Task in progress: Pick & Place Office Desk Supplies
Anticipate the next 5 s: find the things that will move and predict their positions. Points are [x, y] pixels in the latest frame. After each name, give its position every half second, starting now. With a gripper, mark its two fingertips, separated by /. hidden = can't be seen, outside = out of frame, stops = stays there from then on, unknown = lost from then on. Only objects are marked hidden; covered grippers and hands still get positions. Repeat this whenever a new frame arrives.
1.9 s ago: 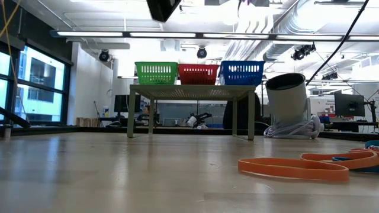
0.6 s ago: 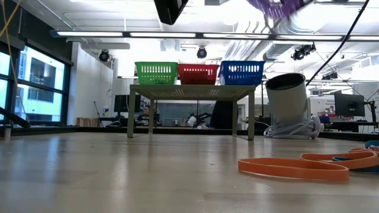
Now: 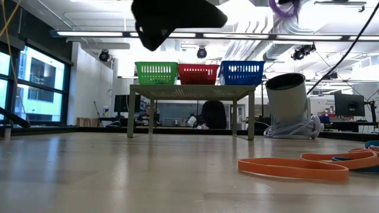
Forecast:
robot's left gripper: outside outside [214, 2]/outside [213, 5]/outside [213, 5]/outside [208, 12]/outside [209, 11]/outside [209, 12]/outside [207, 34]/outside [212, 33]/outside [212, 33]/outside
robot's right gripper: [281, 4]/[281, 5] [240, 2]/[240, 2] [239, 51]/[240, 51] [236, 59]/[239, 59] [233, 53]/[245, 54] [262, 22]/[270, 36] [347, 33]/[321, 55] [297, 138]/[276, 130] [309, 143]/[283, 137] [310, 147]/[284, 140] [311, 165]/[288, 154]

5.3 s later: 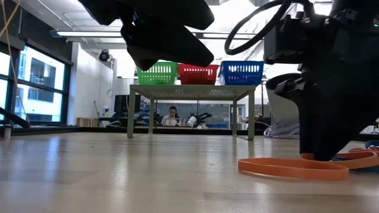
orange rubber band: [339, 160] [337, 156] [318, 115] [289, 67] [249, 36] [245, 36] [244, 39] [218, 46] [195, 48] [175, 49] [155, 51]
robot's left gripper: [213, 33]/outside [214, 32]/outside [220, 23]/outside [240, 24]/outside [246, 15]/outside [250, 9]/outside outside outside [235, 1]/[235, 1] outside [165, 27]/[165, 27]
robot's right gripper: [307, 163]/[298, 159] [299, 157]/[299, 157] [292, 115]/[291, 115] [277, 54]/[276, 54] [248, 17]/[247, 17] [232, 23]/[232, 23] [233, 23]/[233, 23] [239, 21]/[238, 22] outside/[244, 16] [276, 18]/[260, 43] [290, 39]/[273, 65]

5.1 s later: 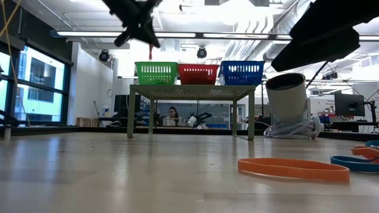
orange rubber band: [151, 51] [156, 63] [158, 67] [159, 64] [161, 62] [158, 62] [156, 54] hidden hidden hidden hidden
robot's left gripper: [161, 36]/[161, 36] [163, 52]/[163, 52] [171, 48]/[171, 47] [171, 47]/[171, 47] [172, 46]/[173, 45] [169, 49]/[174, 44] [164, 46]/[170, 40] [164, 41]/[169, 37] [161, 49]/[166, 47] [164, 33]/[168, 30] [154, 4]/outside
robot's right gripper: [290, 41]/[273, 67] [293, 46]/[275, 70] [295, 46]/[276, 70] [293, 46]/[276, 70] [294, 52]/[276, 74] [295, 59]/[277, 81] [292, 60]/[275, 81] [289, 60]/[273, 81] [289, 63]/[272, 83] [292, 64]/[273, 82] outside/[332, 18]

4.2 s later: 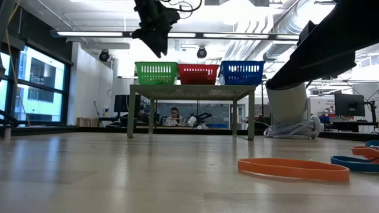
robot's left gripper: [161, 48]/[166, 46] [165, 22]/[169, 17] [132, 17]/[126, 5] [184, 19]/[183, 2] [171, 28]/[170, 7] [179, 31]/[180, 15] [179, 31]/[180, 15] [178, 22]/[177, 4] stops
robot's right gripper: [290, 64]/[273, 84] [308, 46]/[283, 64] outside outside outside outside outside outside outside/[373, 131] outside/[366, 140] outside/[377, 144]

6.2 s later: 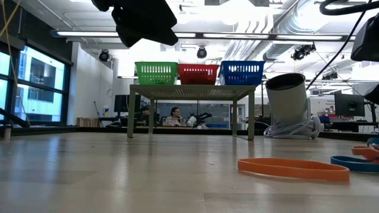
blue rubber band: [374, 143] [366, 108] hidden hidden hidden hidden hidden hidden hidden hidden hidden
red spiral hair tie: [375, 147] [365, 143] [362, 147] [360, 150] stops
robot's left gripper: [178, 21]/[177, 3] [185, 23]/[185, 7] outside outside outside outside outside outside outside outside outside
robot's right gripper: outside [362, 101]/[362, 101] outside outside outside outside outside outside outside outside outside

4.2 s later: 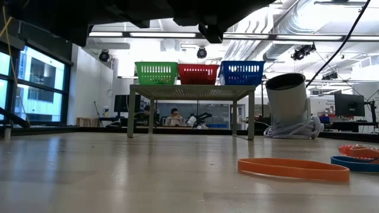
blue rubber band: hidden hidden hidden [325, 26] [269, 31] [213, 36] [173, 37] [160, 52] [154, 62] [156, 63] hidden
robot's left gripper: outside outside outside outside outside [173, 30]/[173, 30] [167, 25]/[167, 25] [156, 33]/[156, 33] [149, 43]/[155, 43] [152, 46]/[161, 43] [155, 42]/[163, 38]

